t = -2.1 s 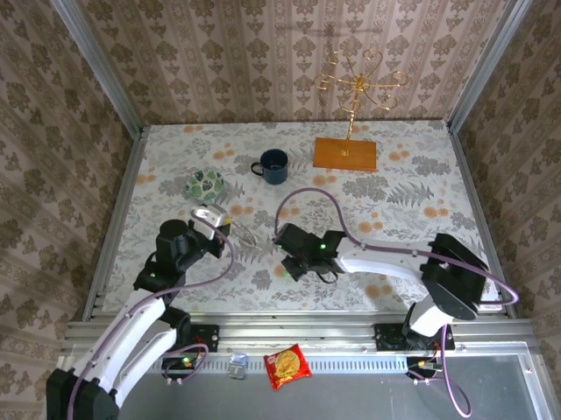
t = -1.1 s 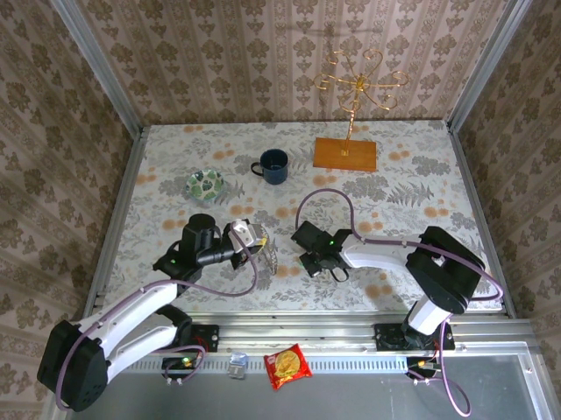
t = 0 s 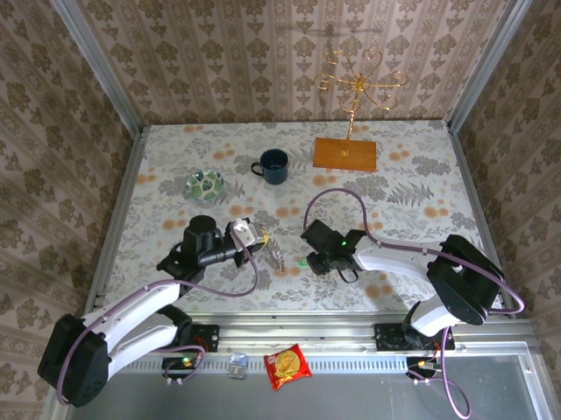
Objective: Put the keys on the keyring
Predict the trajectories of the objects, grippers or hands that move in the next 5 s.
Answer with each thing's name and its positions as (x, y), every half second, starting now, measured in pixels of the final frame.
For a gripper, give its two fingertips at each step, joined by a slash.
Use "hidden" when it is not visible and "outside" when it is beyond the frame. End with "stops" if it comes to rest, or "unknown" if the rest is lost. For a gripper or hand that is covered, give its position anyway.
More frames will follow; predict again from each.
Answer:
large keyring with yellow tag: (272, 249) (272, 249) (272, 249) (272, 249) (272, 249) (272, 249) (272, 249) (274, 251) (277, 254) (279, 256) (282, 257)
key with green tag: (305, 263) (304, 263) (303, 262) (303, 262) (303, 262) (303, 262) (303, 262) (304, 259) (302, 256) (298, 254) (294, 251)
robot's left gripper: (268, 235)/(268, 235) (269, 234)/(269, 234) (269, 234)/(269, 234) (269, 234)/(269, 234) (269, 234)/(269, 234) (269, 234)/(269, 234) (269, 234)/(269, 234) (270, 235)/(270, 235) (274, 243)/(274, 244) (278, 245)/(278, 245) (281, 246)/(281, 247)
robot's right gripper: (314, 263)/(322, 257) (315, 265)/(321, 261) (313, 264)/(319, 260) (312, 261)/(317, 258) (311, 261)/(315, 258) (311, 261)/(315, 258) (312, 260)/(313, 259) (308, 249)/(308, 248) (299, 250)/(299, 250) (296, 244)/(296, 243) (292, 246)/(292, 245)

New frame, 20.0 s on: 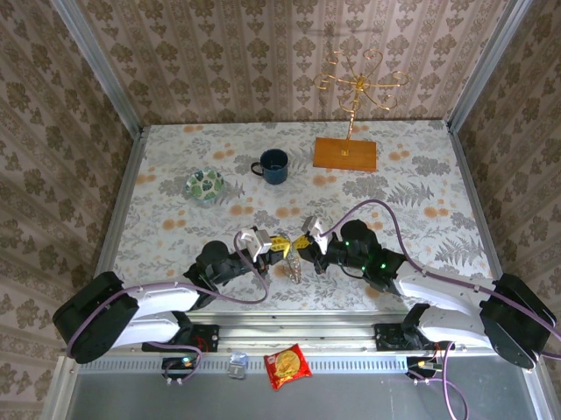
key with green tag: (291, 247) (292, 247) (292, 247) (292, 247) (291, 248) (292, 255) (311, 269) (325, 281) stops

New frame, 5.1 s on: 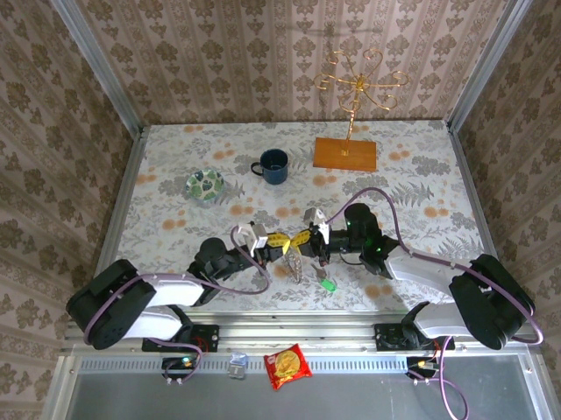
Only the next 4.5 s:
robot's left gripper: (290, 239)/(290, 240) (289, 243)/(290, 244) (288, 244)/(288, 245) (287, 243)/(287, 243) (288, 245)/(289, 245) (288, 242)/(289, 242) (282, 237)/(286, 245) (278, 243)/(281, 251) (283, 249)/(284, 254) (285, 255)/(285, 255)
robot's right gripper: (291, 245)/(291, 244) (291, 246)/(291, 246) (289, 248)/(290, 240) (292, 252)/(293, 243) (292, 249)/(292, 242) (288, 246)/(288, 246) (289, 249)/(289, 248) (288, 249)/(288, 248) (286, 253)/(286, 253) (285, 257)/(285, 253)

